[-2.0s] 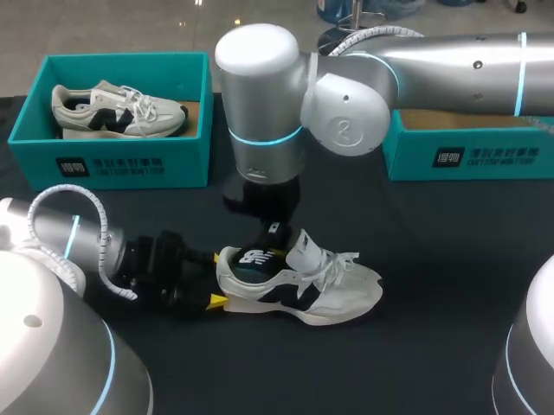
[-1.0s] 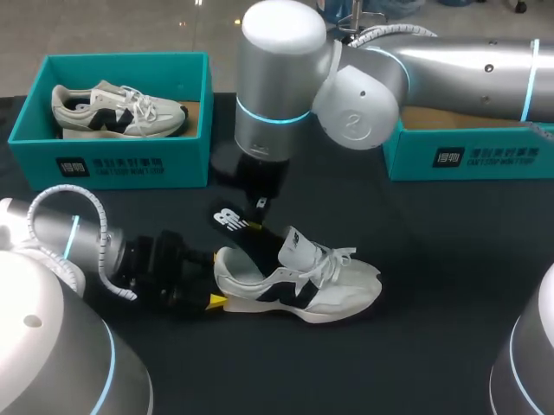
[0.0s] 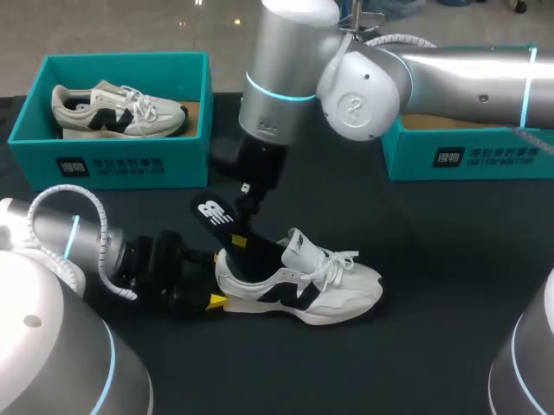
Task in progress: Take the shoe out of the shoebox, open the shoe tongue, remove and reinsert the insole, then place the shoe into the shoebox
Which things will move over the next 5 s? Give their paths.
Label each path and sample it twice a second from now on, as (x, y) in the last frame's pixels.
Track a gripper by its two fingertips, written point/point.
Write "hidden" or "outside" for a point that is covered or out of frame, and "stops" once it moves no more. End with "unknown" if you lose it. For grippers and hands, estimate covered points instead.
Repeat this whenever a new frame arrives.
black and blue insole: (252, 251) (252, 251) (252, 251) (252, 251) (250, 249) (239, 209) (245, 174) (250, 138) (273, 115) (296, 91) (308, 86)
robot's right gripper: (238, 244)/(249, 216) (253, 252)/(263, 227) (249, 251)/(258, 229) (243, 248)/(248, 236) (243, 243)/(243, 242) (231, 202)/(231, 201) (241, 132)/(241, 131) (247, 134)/(247, 133) (265, 101)/(266, 101) (297, 80)/(297, 80) (322, 64)/(322, 65)

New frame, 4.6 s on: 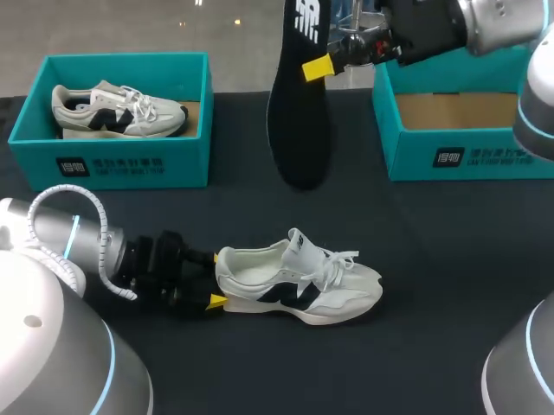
black and blue insole: (300, 86) (310, 86) (318, 86) (318, 86) (318, 86) (318, 86) (326, 77) (335, 65) (345, 54) stops
robot's left gripper: (227, 273)/(226, 301) (227, 273)/(226, 301) (228, 272)/(226, 302) (212, 268)/(207, 308) (196, 257)/(179, 297) (187, 243)/(173, 284) (185, 246)/(171, 287) (188, 244)/(174, 286) (224, 228)/(212, 270) (259, 230)/(250, 267) (262, 254)/(257, 269)
robot's right gripper: (305, 74)/(305, 74) (321, 64)/(321, 64) (318, 63)/(318, 63) (318, 63)/(318, 63) (318, 63)/(318, 63) (318, 62)/(318, 63) (339, 38)/(339, 38) (345, 27)/(345, 27) stops

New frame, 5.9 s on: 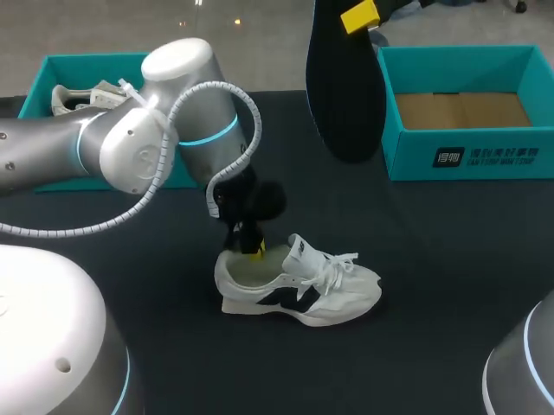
white sneaker with black panels: (296, 285) (285, 282) (274, 287) (276, 300) (286, 303) (291, 305) stops
robot's left gripper: (259, 258)/(258, 260) (262, 239)/(261, 240) (266, 235)/(264, 236) (283, 251)/(281, 251) (294, 255)/(290, 255) (322, 240)/(285, 248) (288, 193)/(246, 215) (258, 178)/(221, 213) (249, 172)/(227, 219) (234, 162)/(231, 213) (222, 145)/(228, 197)

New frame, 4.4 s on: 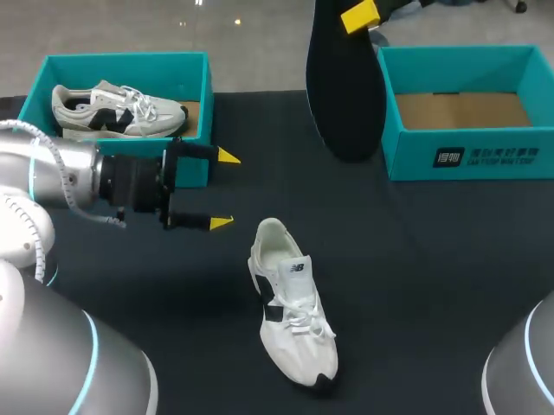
black and blue insole: (345, 54) (345, 54) (345, 54) (345, 54) (345, 54) (354, 63) (340, 89) (325, 116) (280, 109) (260, 115) (259, 124)
robot's left gripper: (238, 166)/(232, 217) (221, 149)/(228, 200) (229, 128)/(231, 181) (244, 128)/(244, 178) (265, 108)/(267, 154) (266, 107)/(268, 151) (252, 109)/(255, 151) (252, 112)/(255, 150) (249, 105)/(254, 143) (253, 100)/(258, 136) (256, 116)/(257, 124)
robot's right gripper: (345, 27)/(345, 27) (345, 26)/(345, 27) (345, 26)/(345, 27) (345, 26)/(345, 27) (345, 26)/(345, 26) (355, 34)/(355, 35) (360, 84)/(360, 85) (326, 94)/(326, 95) (280, 86)/(280, 87) (255, 91)/(255, 92) (255, 94)/(258, 101)

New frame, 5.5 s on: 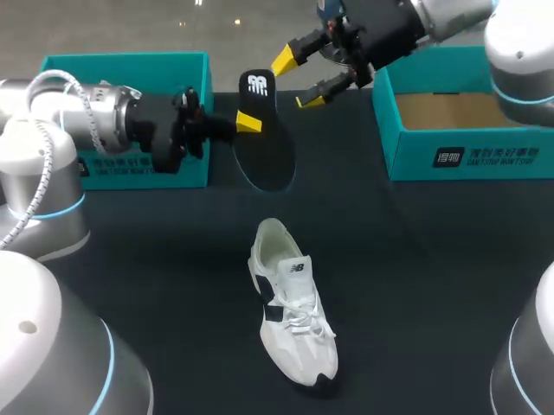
black and blue insole: (263, 133) (273, 147) (280, 154) (284, 157) (283, 160) (281, 164) (278, 167) (272, 156) (266, 145) stops
robot's left gripper: (259, 128)/(260, 131) (269, 142)/(269, 144) (278, 149)/(278, 152) (280, 151)/(280, 154) (285, 163)/(284, 166) (277, 170)/(276, 174) (276, 169)/(275, 172) (272, 155)/(271, 158) (261, 142)/(260, 145) (263, 145)/(262, 145) (261, 140)/(261, 140)
robot's right gripper: (275, 73)/(297, 100) (307, 69)/(343, 83) (312, 59)/(357, 59) (313, 61)/(363, 55) stops

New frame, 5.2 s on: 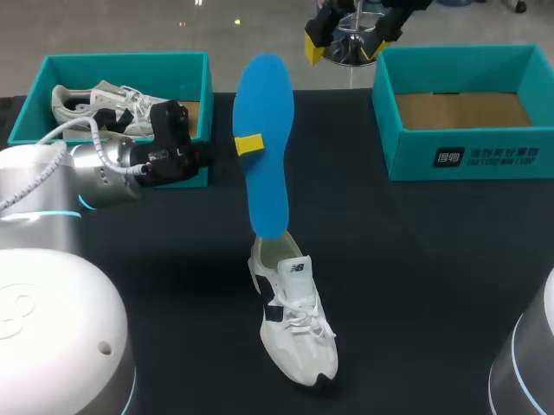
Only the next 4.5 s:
black and blue insole: (264, 141) (279, 152) (274, 158) (267, 160) (267, 160) (267, 160) (269, 147) (265, 137) (259, 138) (256, 144)
robot's left gripper: (262, 140)/(261, 141) (277, 146)/(277, 146) (275, 149)/(275, 148) (264, 149)/(264, 148) (265, 151)/(265, 149) (265, 151)/(264, 149) (266, 146)/(266, 145) (256, 129)/(256, 129) (251, 140)/(250, 143) (250, 149)/(250, 151)
robot's right gripper: (313, 61)/(362, 56) (313, 60)/(363, 55) (313, 61)/(363, 56) (313, 61)/(363, 56) (310, 66)/(365, 62) (307, 79)/(365, 76) stops

